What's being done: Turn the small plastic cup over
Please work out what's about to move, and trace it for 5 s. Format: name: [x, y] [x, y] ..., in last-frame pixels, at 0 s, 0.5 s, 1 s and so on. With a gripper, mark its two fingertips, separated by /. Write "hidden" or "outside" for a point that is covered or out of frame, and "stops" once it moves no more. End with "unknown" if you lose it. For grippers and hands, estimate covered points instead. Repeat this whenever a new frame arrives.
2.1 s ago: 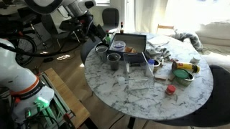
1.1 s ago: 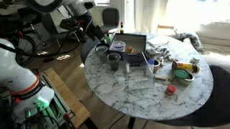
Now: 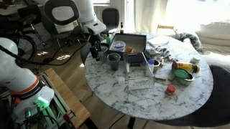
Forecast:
small translucent plastic cup: [121, 81] [121, 81] [121, 81] [121, 81] [121, 81] [121, 81] [121, 81] [121, 81] [121, 79] [115, 78] [108, 79]
gripper: [99, 60]/[100, 51] [100, 70]/[106, 61] [105, 76]/[114, 68] [107, 76]/[117, 69] [108, 77]/[117, 70] [110, 79]/[119, 73] [115, 82]/[120, 78] [117, 80]/[119, 79] [117, 78]/[119, 77] [112, 77]/[113, 75] [102, 78]/[103, 76]

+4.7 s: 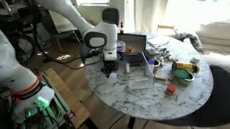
small translucent plastic cup: [112, 78] [106, 79] [100, 81] [101, 80] [103, 78] [110, 77] [113, 75] [114, 74] [115, 76] [116, 82] [117, 84]
gripper: [108, 77]/[110, 76] [97, 79]/[99, 77] [94, 80]/[96, 79] [95, 80]/[97, 79] [96, 79]/[97, 79] [106, 80]/[106, 80] [107, 80]/[108, 80] [110, 76]/[110, 77] [111, 80]/[112, 80] [112, 80]/[113, 82] [112, 76]/[113, 80]

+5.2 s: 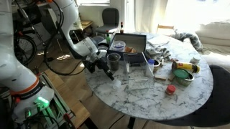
small translucent plastic cup: [117, 85] [117, 85] [117, 85] [117, 85] [117, 85] [117, 85] [117, 85] [119, 81] [119, 81] [118, 80] [115, 77]
gripper: [113, 75]/[114, 79] [110, 73]/[111, 75] [100, 81]/[102, 79] [102, 89]/[106, 82] [104, 89]/[108, 81] [106, 86]/[110, 77] [108, 86]/[112, 78] [114, 84]/[115, 81] [115, 83]/[116, 82] [114, 84]/[114, 84] [111, 80]/[111, 80]

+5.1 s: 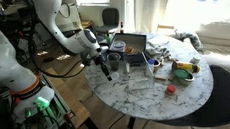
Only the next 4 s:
small translucent plastic cup: [115, 76] [117, 77] [121, 79] stops
clear cup with dark contents: [114, 61] [114, 61] [116, 61] [120, 59] stops
gripper: [111, 80]/[111, 80] [113, 81]/[113, 82] [118, 82]/[118, 83] [122, 81]/[120, 83] [123, 77]/[119, 81] [120, 75]/[115, 79] [113, 76]/[111, 77] [112, 78]/[111, 74] [116, 70]/[111, 65]

